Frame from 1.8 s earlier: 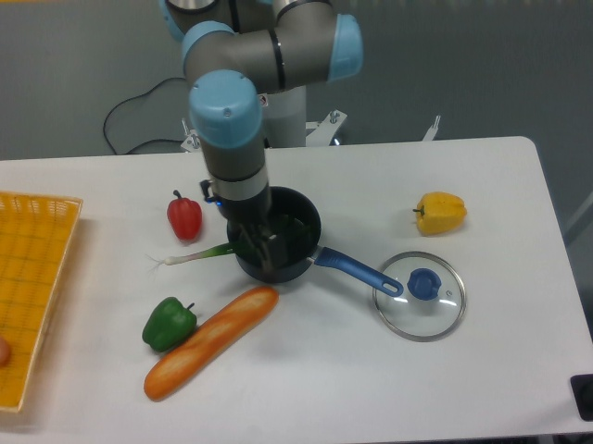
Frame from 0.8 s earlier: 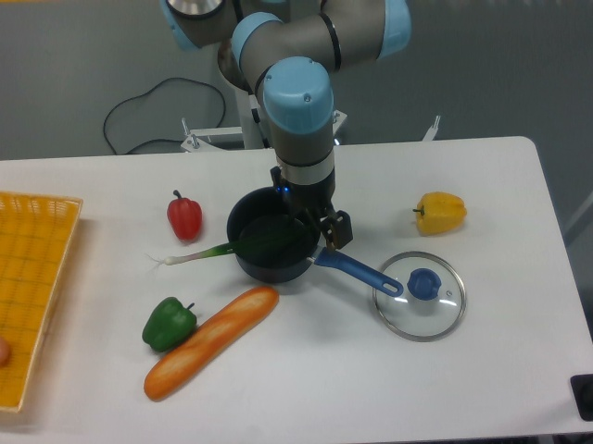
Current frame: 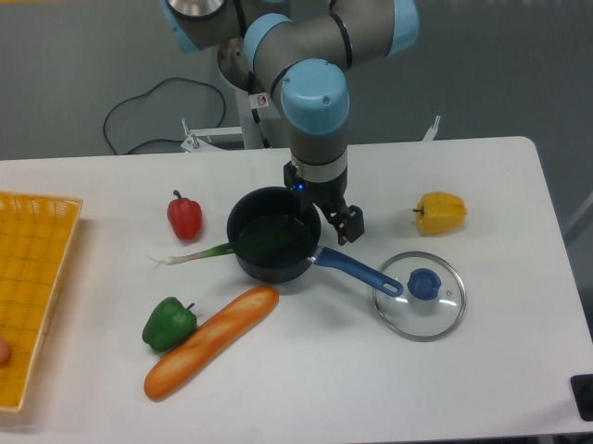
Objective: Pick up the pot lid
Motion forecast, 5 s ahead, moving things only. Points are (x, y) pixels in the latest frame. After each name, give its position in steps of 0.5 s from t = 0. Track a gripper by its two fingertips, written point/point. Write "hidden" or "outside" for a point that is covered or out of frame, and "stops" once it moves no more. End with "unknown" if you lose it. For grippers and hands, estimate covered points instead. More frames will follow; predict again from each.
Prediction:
gripper: (344, 240)/(308, 208) (344, 240)/(308, 207) (374, 237)/(341, 202) (402, 232)/(369, 196) (413, 233)/(378, 199) (412, 238)/(377, 204) (412, 240)/(376, 208) (421, 248)/(379, 221) (434, 262)/(388, 240) (439, 281)/(393, 258) (448, 287)/(402, 265)

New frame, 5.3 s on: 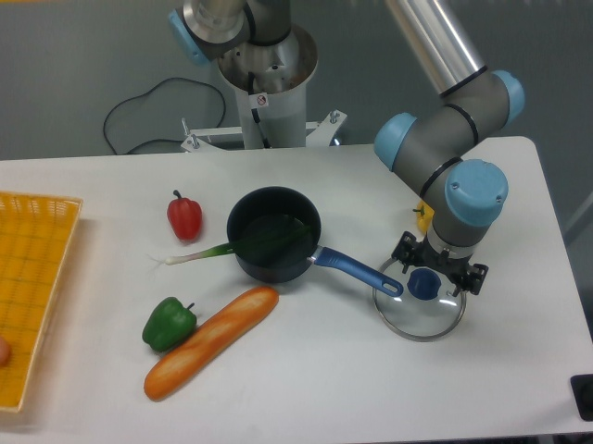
glass pot lid with blue knob: (419, 296) (419, 296) (419, 296) (419, 296) (419, 296) (419, 296) (419, 296) (421, 297) (425, 299) (433, 294) (431, 274)
gripper: (453, 291)/(407, 270) (455, 293)/(408, 276) (453, 296)/(406, 278) (451, 296)/(404, 279) (452, 294)/(406, 277) (453, 292)/(405, 279) (450, 294)/(403, 280) (445, 293)/(409, 282) (432, 292)/(419, 288) (444, 290)/(430, 285) (448, 271)/(435, 264)

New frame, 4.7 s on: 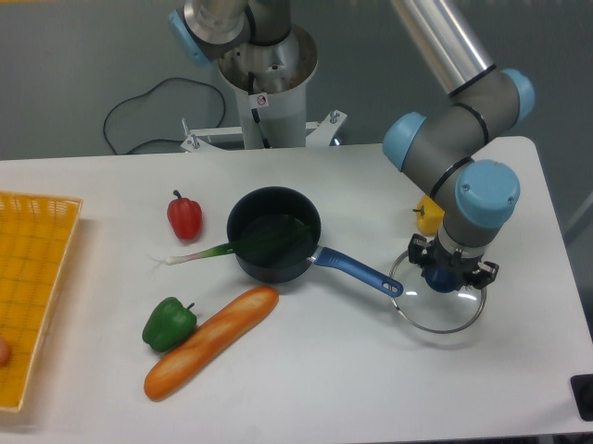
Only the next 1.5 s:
glass pot lid with blue knob: (437, 289) (427, 263) (416, 248) (411, 248)
gripper: (448, 283)/(434, 278) (443, 256)/(430, 249) (426, 241)/(413, 234) (426, 241)/(413, 233)

